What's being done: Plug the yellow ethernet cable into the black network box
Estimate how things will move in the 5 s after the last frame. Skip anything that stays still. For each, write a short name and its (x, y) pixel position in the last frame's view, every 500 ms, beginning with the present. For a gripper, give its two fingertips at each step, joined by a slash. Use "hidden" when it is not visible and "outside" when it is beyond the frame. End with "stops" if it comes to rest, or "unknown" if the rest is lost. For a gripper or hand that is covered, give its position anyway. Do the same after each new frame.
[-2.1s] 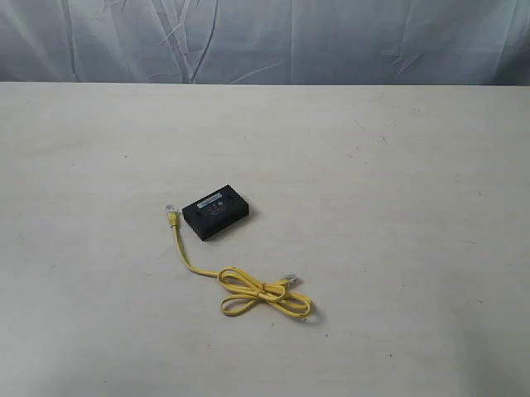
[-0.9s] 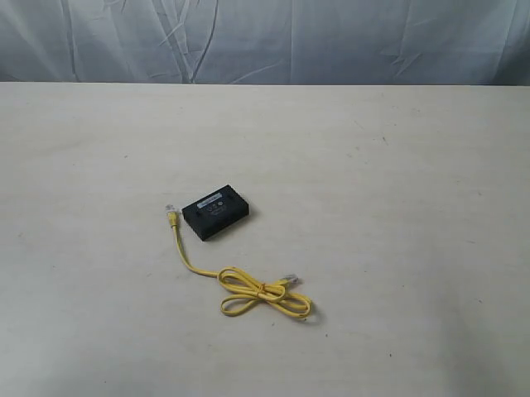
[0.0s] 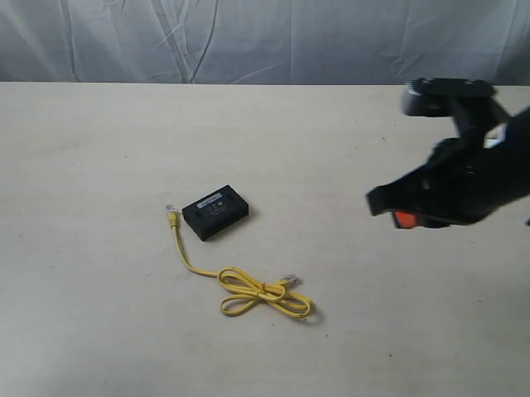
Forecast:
yellow ethernet cable: (249, 285) (249, 285) (249, 285) (249, 285) (249, 285) (249, 285) (278, 272) (326, 267) (374, 276) (364, 270) (349, 270)
robot's left gripper: outside outside outside outside outside outside outside outside outside outside (193, 155)/(193, 155)
robot's right gripper: (393, 219)/(393, 219) (184, 229)/(184, 229) (174, 236)/(174, 236) (171, 230)/(171, 230) (164, 242)/(181, 233) (170, 239)/(186, 230) (168, 221)/(170, 220) (275, 252)/(277, 250) (281, 260)/(282, 259) (270, 250)/(272, 249) (256, 256)/(258, 254)

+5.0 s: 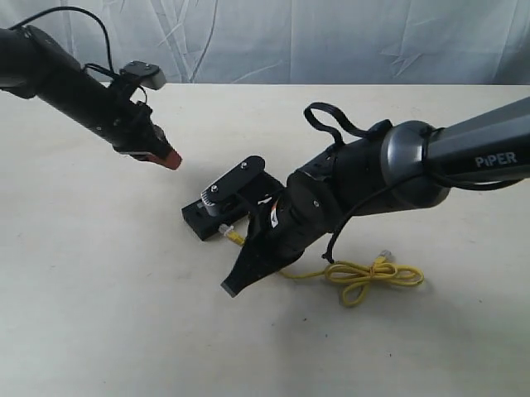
yellow ethernet cable: (349, 270) (353, 266) (356, 262) (354, 264) (352, 261) (352, 260) (351, 259) (348, 256) (346, 255) stops
robot's left gripper: (193, 155)/(193, 155) (220, 174)/(220, 174) (223, 182)/(223, 182) (225, 189)/(226, 189) (225, 190)/(225, 190) (224, 191)/(224, 191) (224, 191)/(224, 191) (223, 192)/(224, 192) (223, 195)/(223, 195) (220, 195)/(220, 195) (150, 116)/(150, 117)
robot's right gripper: (256, 256)/(258, 254) (254, 256)/(255, 254) (265, 253)/(267, 251) (259, 254)/(260, 252) (263, 245)/(264, 243) (262, 247)/(264, 245) (260, 246)/(261, 244) (260, 246)/(261, 244) (262, 242)/(263, 241) (246, 237)/(254, 229) (284, 181)/(287, 180)

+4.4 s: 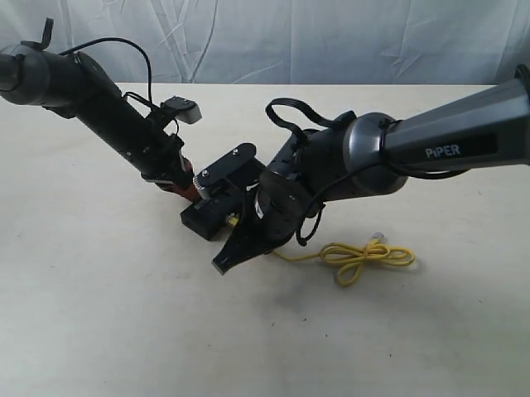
robot's left gripper: (220, 193)/(220, 193) (169, 142)/(169, 142) (52, 29)/(52, 29) outside outside outside outside outside outside outside outside
robot's right gripper: (254, 238)/(256, 236) (260, 208)/(273, 202) (410, 151)/(410, 152) (526, 166)/(527, 166) outside outside outside outside outside stops

